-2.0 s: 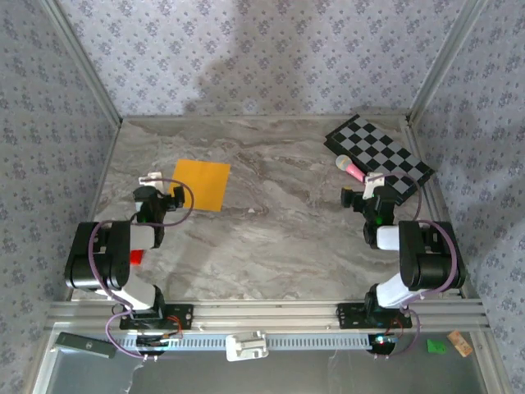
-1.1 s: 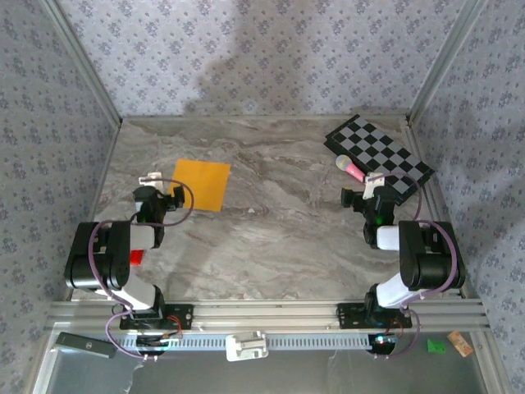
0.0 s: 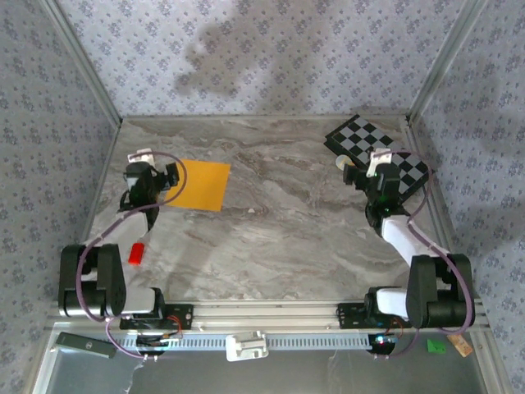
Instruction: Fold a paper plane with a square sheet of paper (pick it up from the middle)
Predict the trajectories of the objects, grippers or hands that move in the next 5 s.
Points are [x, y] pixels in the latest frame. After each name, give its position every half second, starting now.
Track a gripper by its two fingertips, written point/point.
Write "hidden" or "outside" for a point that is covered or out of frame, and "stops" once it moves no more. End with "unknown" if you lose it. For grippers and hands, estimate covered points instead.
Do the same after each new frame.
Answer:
orange paper sheet: [198, 185] [198, 185] [198, 185] [205, 191] [232, 212] [237, 217] [237, 217] [237, 217] [238, 216] [239, 216] [249, 212]
robot's left gripper: [140, 171]/[169, 165] [167, 170]/[191, 160] [186, 181]/[209, 173] [193, 193]/[216, 188] [223, 216]/[248, 215] [222, 205]/[250, 202] [225, 214]/[251, 212] [226, 215]/[251, 214] [225, 215]/[248, 214] [236, 213]/[245, 211] [264, 181]/[269, 179]
robot's right gripper: [352, 164]/[382, 166] [326, 153]/[352, 162] [304, 154]/[329, 162] [301, 158]/[325, 165] [298, 161]/[323, 169] [296, 166]/[319, 176] [294, 168]/[316, 179] [292, 167]/[315, 177] [291, 165]/[314, 175] [291, 164]/[313, 175] [296, 160]/[313, 173]

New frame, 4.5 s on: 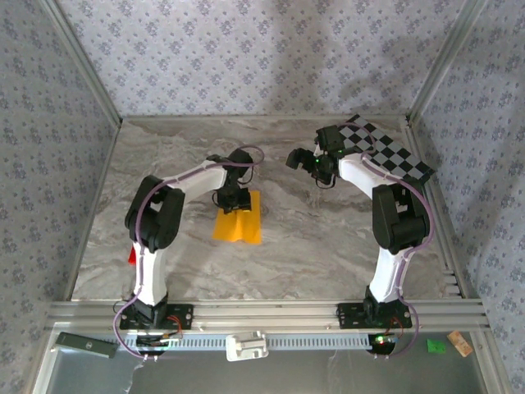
orange paper sheet: [239, 216] [249, 212] [259, 208] [262, 206] [259, 207] stops
robot's left gripper: [236, 213]/[245, 211] [264, 181]/[269, 179] [258, 201]/[263, 198] [254, 207]/[258, 205] [250, 207]/[258, 204] [241, 214]/[253, 209] stops
robot's right gripper: [291, 164]/[313, 175] [296, 160]/[313, 173] [285, 187]/[291, 190] [270, 196]/[273, 197] [268, 204]/[270, 205] [267, 204]/[269, 206] [271, 196]/[277, 199] [280, 186]/[286, 190] [283, 196]/[289, 200] [283, 196]/[290, 200] [278, 198]/[285, 201]

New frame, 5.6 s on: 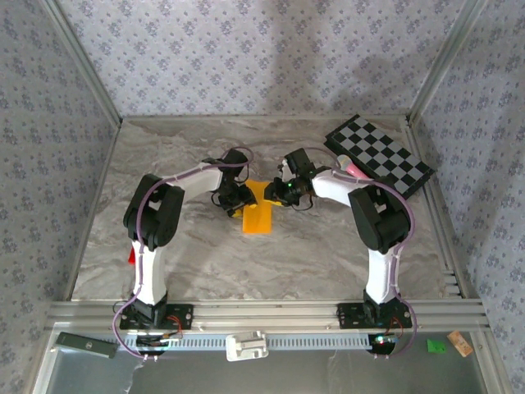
robot's left gripper: [240, 217]/[251, 211] [240, 218]/[252, 211] [240, 218]/[252, 212] [240, 218]/[252, 212] [232, 205]/[245, 199] [253, 193]/[255, 192] [258, 205]/[258, 205] [254, 207]/[254, 207] [244, 210]/[244, 210] [249, 205]/[249, 205] [249, 216]/[249, 216]

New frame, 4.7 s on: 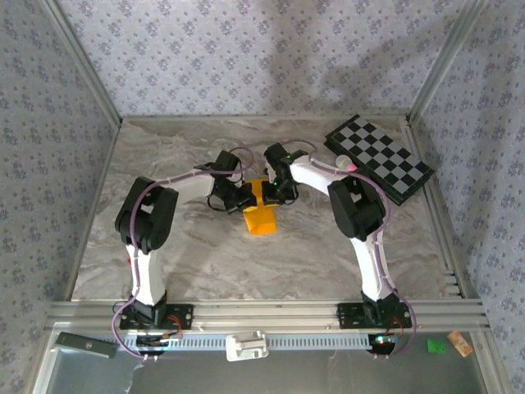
robot's left gripper: [255, 207]/[255, 207] [239, 221]/[239, 221] [251, 205]/[251, 205] [247, 223]/[247, 223] [247, 217]/[247, 217] [252, 225]/[252, 225] [241, 238]/[241, 238] [253, 230]/[253, 230] [245, 238]/[245, 238] [253, 197]/[253, 197] [248, 201]/[248, 201]

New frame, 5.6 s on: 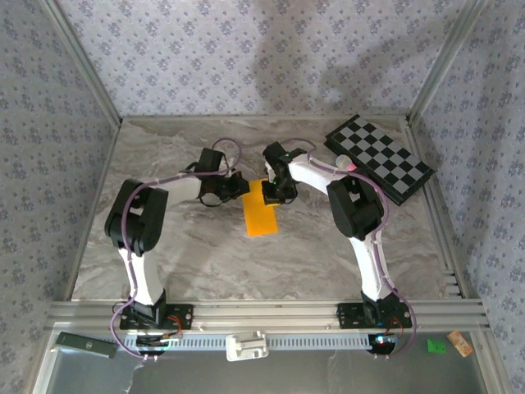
orange paper sheet: [259, 208] [259, 209] [259, 209] [259, 209] [261, 209] [264, 208] [267, 208] stops
robot's left gripper: [250, 191]/[250, 191] [247, 192]/[248, 192] [243, 184]/[243, 184] [248, 186]/[248, 186] [232, 180]/[232, 180] [240, 178]/[240, 178] [254, 191]/[254, 191] stops
robot's right gripper: [272, 208]/[273, 208] [272, 208]/[274, 208] [272, 208]/[274, 208] [272, 209]/[274, 209] [274, 207]/[276, 207] [276, 205]/[278, 204] [279, 203]/[281, 203] [272, 201]/[275, 201] [258, 212]/[259, 212] [259, 218]/[260, 218] [263, 234]/[265, 234]

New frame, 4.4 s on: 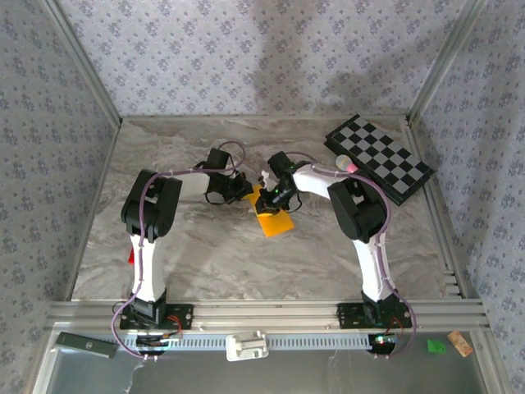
robot's left gripper: [253, 194]/[253, 194] [252, 194]/[252, 194] [253, 193]/[253, 193] [252, 185]/[256, 183] [258, 197]/[260, 196] [257, 203]/[258, 203] stops
robot's right gripper: [258, 215]/[259, 216] [263, 231]/[264, 231] [265, 230]/[267, 231] [277, 210]/[283, 211] [274, 213]/[279, 214] [277, 205]/[285, 208] [280, 219]/[289, 222] [277, 221]/[286, 224] [274, 222]/[282, 224] [275, 219]/[281, 221] [277, 217]/[279, 218]

